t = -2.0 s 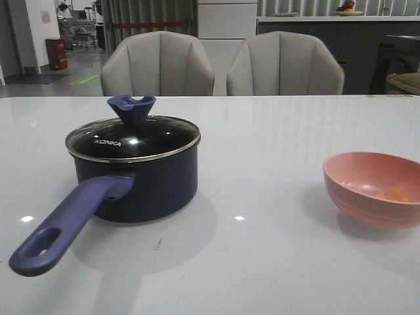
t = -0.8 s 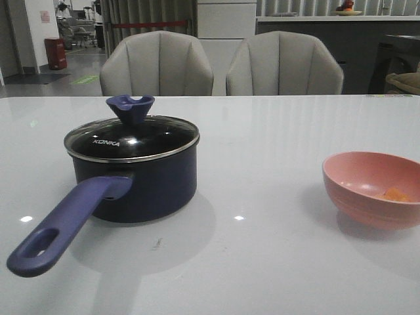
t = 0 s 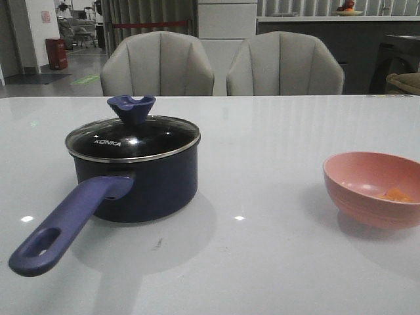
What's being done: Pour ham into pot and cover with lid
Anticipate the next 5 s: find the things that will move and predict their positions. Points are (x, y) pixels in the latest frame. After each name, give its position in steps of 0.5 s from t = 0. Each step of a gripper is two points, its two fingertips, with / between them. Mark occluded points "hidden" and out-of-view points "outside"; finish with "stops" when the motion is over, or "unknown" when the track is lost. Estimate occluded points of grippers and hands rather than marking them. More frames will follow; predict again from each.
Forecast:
glass lid with blue knob: (133, 135) (133, 135) (133, 135) (133, 135) (133, 135) (133, 135) (133, 135) (133, 135) (132, 128) (116, 105) (66, 85)
left gripper: outside outside outside outside outside (101, 94)/(162, 100) (102, 110)/(163, 117) (105, 112)/(160, 118) (104, 105)/(158, 111) (89, 82)/(142, 88) (45, 50)/(98, 53)

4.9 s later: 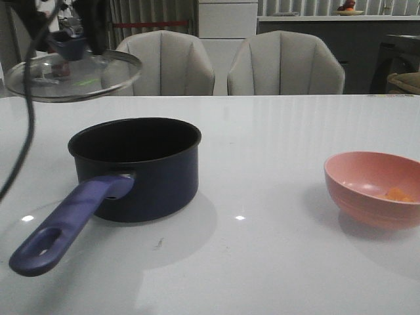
glass lid with blue knob: (73, 72) (43, 126) (13, 179) (9, 188) stops

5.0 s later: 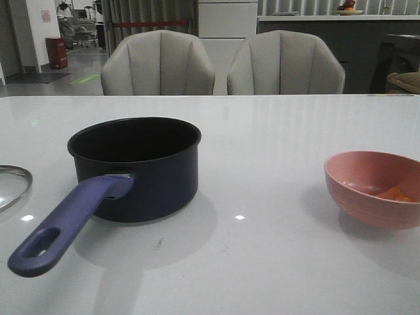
pink bowl: (378, 190) (378, 190) (356, 144) (244, 72) (148, 36) (123, 32) (115, 28) (115, 24) (120, 36) (118, 50) (122, 52)
orange ham slices: (396, 197) (396, 197) (363, 153) (250, 82) (154, 55) (130, 69) (126, 86) (123, 84) (130, 79) (134, 96) (134, 102)
right gripper: outside (408, 178)/(419, 184) (388, 141)/(404, 146) (279, 72)/(296, 76) (184, 33)/(200, 38) (153, 35)/(168, 42) (135, 44)/(150, 53) (127, 49)/(140, 59) (133, 65)/(147, 73) (134, 84)/(149, 91) (134, 77)/(149, 85)

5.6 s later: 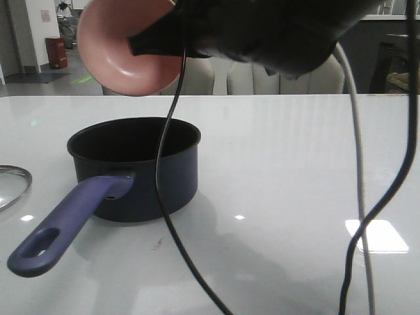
pink bowl: (131, 44) (224, 50) (317, 56) (365, 127) (374, 181) (373, 187) stops
right gripper: (132, 46)/(148, 55) (238, 50)/(255, 58) (345, 54)/(363, 60) (397, 124)/(409, 131) (405, 163)/(419, 173) (410, 132)/(419, 143) outside outside outside outside outside

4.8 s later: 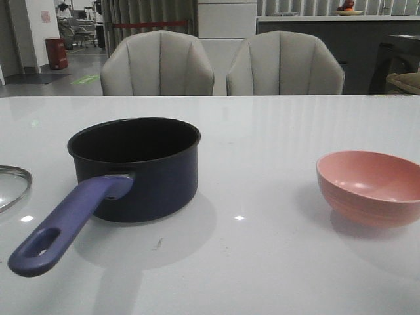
glass lid with blue knob: (12, 188) (12, 188) (12, 188) (12, 188) (12, 188) (12, 188) (12, 188) (13, 187) (14, 183) (13, 169) (16, 139)
left gripper: outside outside outside outside outside outside (0, 165)/(2, 170) (0, 165)/(1, 170) (0, 161)/(0, 166) (0, 147)/(0, 152) (0, 116)/(13, 121)

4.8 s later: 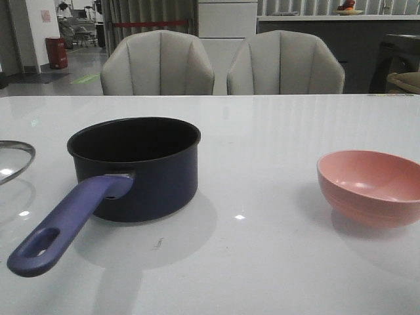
glass lid with blue knob: (13, 160) (20, 107) (110, 101) (120, 113) (128, 126) (131, 132) stops
left gripper: (0, 138)/(0, 144) (0, 81)/(34, 85) (80, 76)/(128, 81) (93, 88)/(141, 94) (104, 101)/(151, 108) (108, 108)/(155, 114) (111, 101)/(158, 105) (75, 51)/(125, 53) (11, 20)/(67, 19) outside outside

